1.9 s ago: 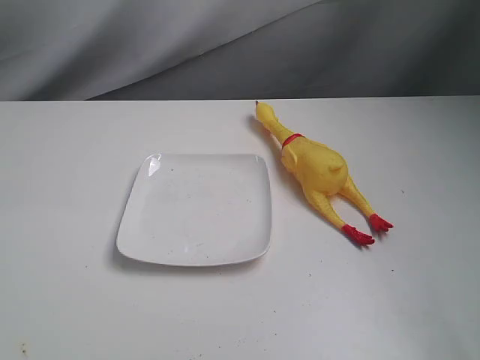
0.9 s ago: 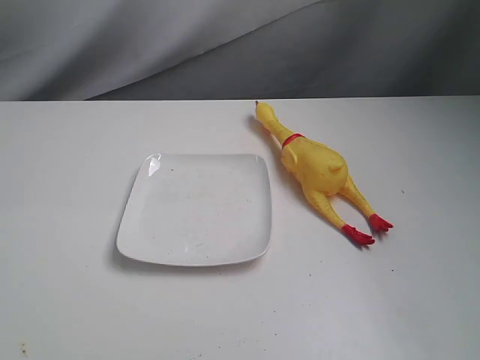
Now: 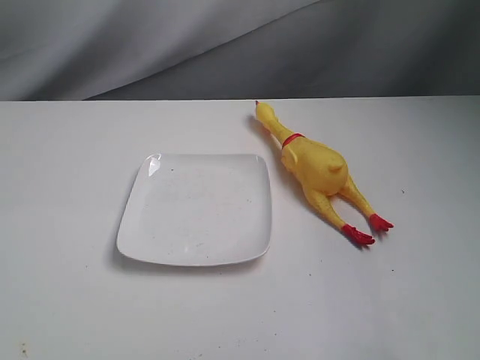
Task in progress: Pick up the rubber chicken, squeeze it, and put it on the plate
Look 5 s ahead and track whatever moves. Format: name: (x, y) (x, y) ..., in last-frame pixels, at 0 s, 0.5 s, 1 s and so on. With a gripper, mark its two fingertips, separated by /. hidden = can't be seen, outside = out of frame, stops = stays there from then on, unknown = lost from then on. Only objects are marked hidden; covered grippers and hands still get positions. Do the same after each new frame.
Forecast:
yellow rubber chicken: (317, 169) (317, 169) (317, 169) (313, 170) (312, 137) (306, 116) (263, 201) (240, 232) (233, 229) (226, 223) (212, 209)
robot's left gripper: outside outside outside outside outside outside outside outside outside (12, 154)/(55, 278) (145, 180)/(153, 271)
robot's right gripper: outside (399, 166)/(399, 166) (338, 193)/(356, 175) (338, 204)/(354, 189) (345, 182)/(351, 176) (380, 130)/(385, 123) (338, 215)/(340, 205) (313, 247)/(315, 237) (306, 244)/(309, 234) (303, 243)/(306, 233) (283, 234)/(286, 225)

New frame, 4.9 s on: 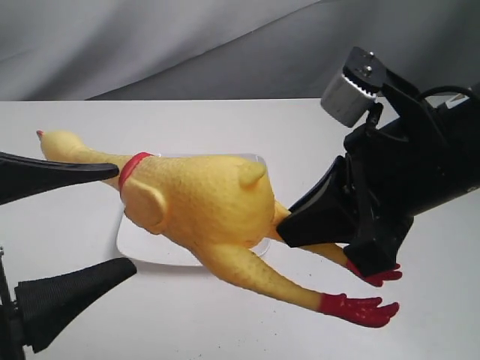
yellow rubber chicken: (211, 210) (212, 204) (214, 213) (216, 221) (215, 226) (203, 226) (202, 230) (201, 227) stops
robot's left gripper: (120, 169)/(136, 264) (165, 153)/(180, 236) (167, 164)/(177, 215) (172, 220)/(172, 258) (170, 211)/(173, 259) (165, 174)/(181, 271) (169, 198)/(177, 248) (168, 194)/(177, 253) (166, 185)/(180, 252) (169, 203)/(176, 242) (158, 160)/(184, 264)
robot's right gripper: (284, 234)/(287, 226) (282, 235)/(285, 226) (280, 233)/(283, 225) (285, 240)/(288, 231) (286, 240)/(289, 231) (277, 244)/(280, 236) (277, 243)/(279, 235) stops

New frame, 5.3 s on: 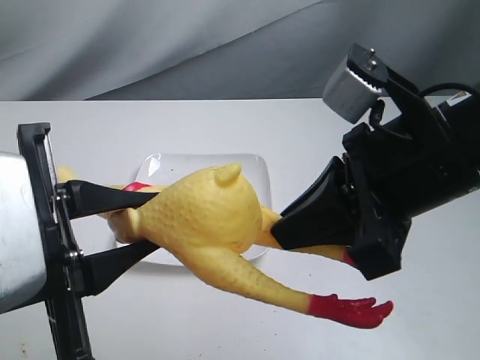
yellow rubber chicken: (205, 221) (204, 226) (201, 227) (203, 223) (206, 219) (207, 216) (202, 197) (208, 170) (215, 191) (215, 195) (215, 196)
robot's left gripper: (167, 194)/(177, 236) (169, 203)/(176, 241) (155, 156)/(186, 271) (166, 197)/(175, 230) (155, 155)/(187, 269) (165, 188)/(176, 223) (148, 145)/(190, 256) (8, 17)/(71, 87) outside/(58, 85) outside outside
robot's right gripper: (277, 236)/(279, 229) (278, 239)/(281, 231) (278, 239)/(281, 232) (277, 236)/(280, 229) (278, 238)/(280, 230) (276, 235)/(279, 228) (275, 219)/(278, 213) (268, 168)/(272, 163) (251, 212)/(260, 203) (277, 175)/(277, 174) outside

